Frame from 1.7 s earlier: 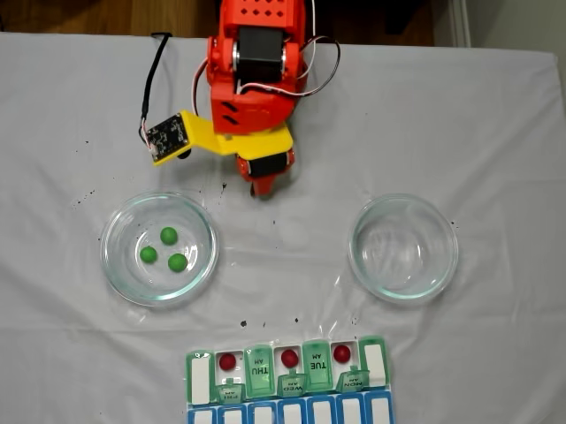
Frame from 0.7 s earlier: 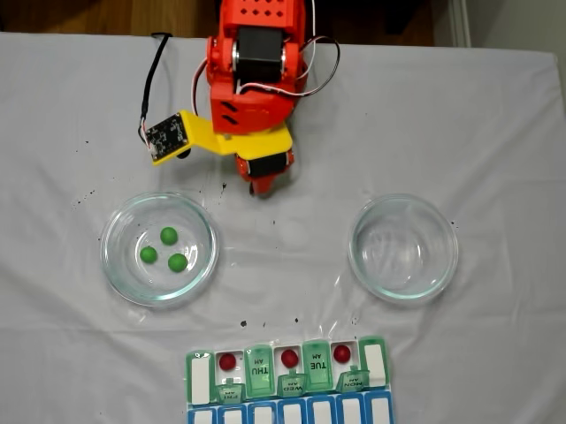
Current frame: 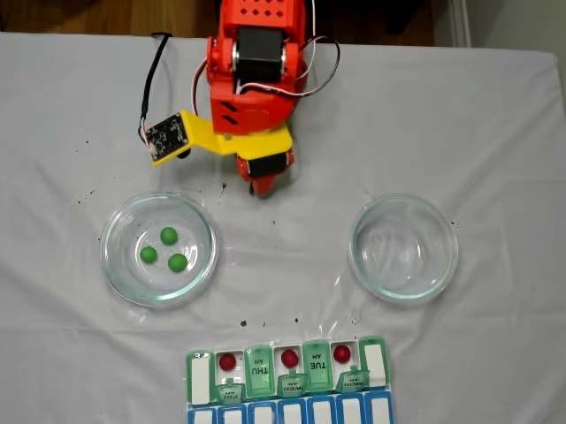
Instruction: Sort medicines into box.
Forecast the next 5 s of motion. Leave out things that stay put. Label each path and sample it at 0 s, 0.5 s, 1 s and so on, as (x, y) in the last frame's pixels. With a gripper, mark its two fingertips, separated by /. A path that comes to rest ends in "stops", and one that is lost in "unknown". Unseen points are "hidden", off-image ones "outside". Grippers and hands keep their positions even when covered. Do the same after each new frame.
gripper: (251, 182)/(251, 182) (259, 183)/(259, 183) (260, 186)/(260, 186) (252, 224)/(252, 224) (223, 247)/(223, 247) (201, 257)/(204, 260) (170, 230)/(171, 230) (160, 233)/(171, 249) (165, 248)/(175, 267) (178, 244)/(189, 265) (177, 248)/(188, 268)

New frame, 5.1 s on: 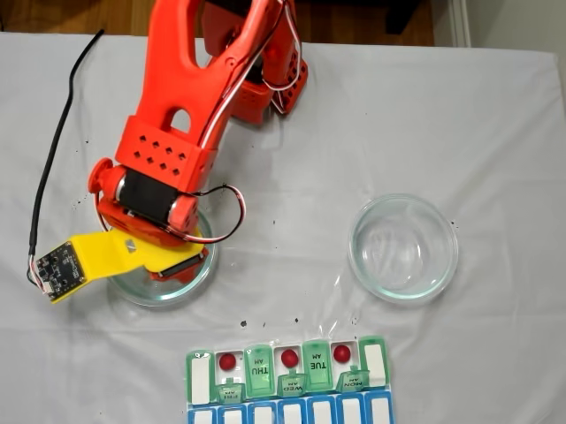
green pill: hidden hidden hidden hidden (218, 303) hidden hidden hidden (348, 351) stops
gripper: (176, 250)/(186, 270) (177, 257)/(186, 272) (177, 258)/(183, 267) (163, 262)/(168, 272) (295, 317)/(302, 326) (348, 348)/(356, 358) (356, 358)/(364, 368) (344, 344)/(367, 371) (300, 310)/(305, 316) (180, 255)/(180, 256) (159, 222)/(176, 236)

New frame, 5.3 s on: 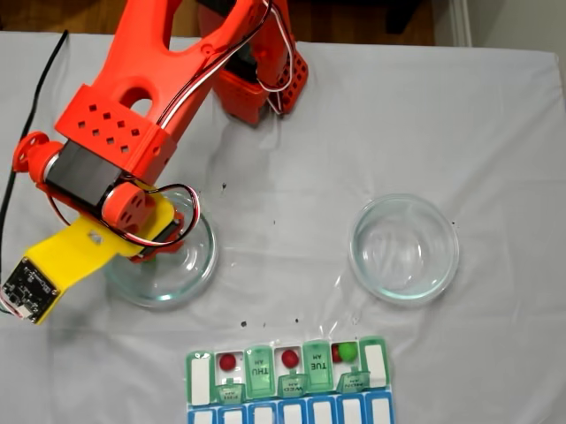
gripper: (154, 220)/(174, 238) (162, 230)/(179, 247) (165, 229)/(182, 246) (158, 232)/(174, 249) (162, 231)/(178, 248) (167, 229)/(177, 240) (167, 229)/(174, 236) (169, 232)/(176, 240) (219, 312)/(227, 321) (280, 317)/(286, 326) (283, 340)/(288, 350)

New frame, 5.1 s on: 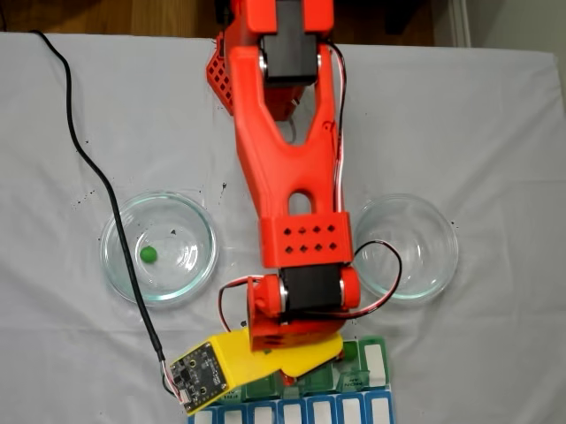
gripper: (287, 348)/(292, 358) (286, 350)/(298, 371) (268, 310)/(282, 329) (176, 260)/(176, 260) (152, 234)/(163, 242) (136, 252)/(153, 265) (144, 251)/(160, 264) (139, 259)/(152, 270) (143, 253)/(157, 264) (144, 254)/(151, 260) (151, 247)/(158, 254)

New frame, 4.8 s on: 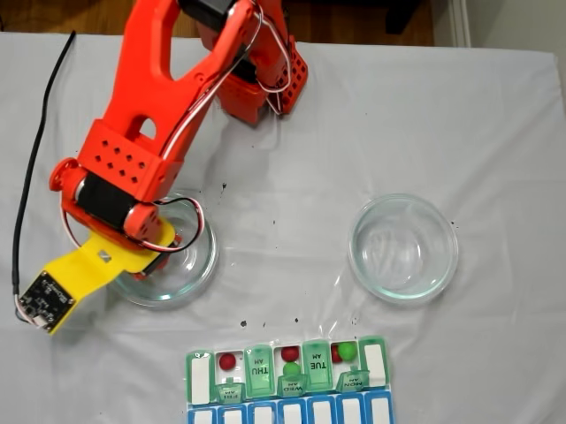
green MON lid: (353, 380) (353, 380) (353, 380) (353, 380) (353, 380) (353, 380) (353, 380) hidden hidden (351, 369) (349, 366)
gripper: (147, 251)/(154, 257) (151, 274)/(158, 282) (227, 328)/(231, 338) (219, 359)/(222, 370) (218, 365)/(222, 377) (220, 350)/(230, 377) (259, 358)/(259, 359) (357, 395)/(357, 395) (353, 393)/(353, 393) (337, 360)/(337, 360) (353, 350)/(353, 350)

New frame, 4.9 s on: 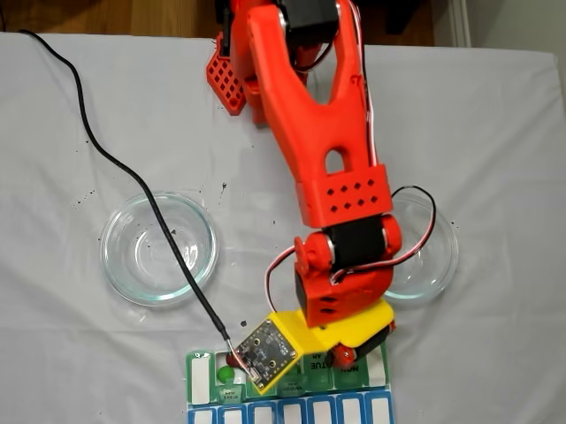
green WED lid: (293, 384) (293, 384) (293, 384) (293, 384) (293, 384) (293, 384) (293, 384) (293, 384) (292, 379) (291, 371) (291, 369)
gripper: (348, 351)/(348, 351) (355, 345)/(355, 345) (352, 331)/(352, 331) (343, 308)/(343, 308) (329, 291)/(329, 291) (353, 319)/(353, 319) (332, 369)/(332, 369) (293, 406)/(293, 406) (302, 402)/(302, 402) (295, 369)/(295, 369) (294, 364)/(294, 364)

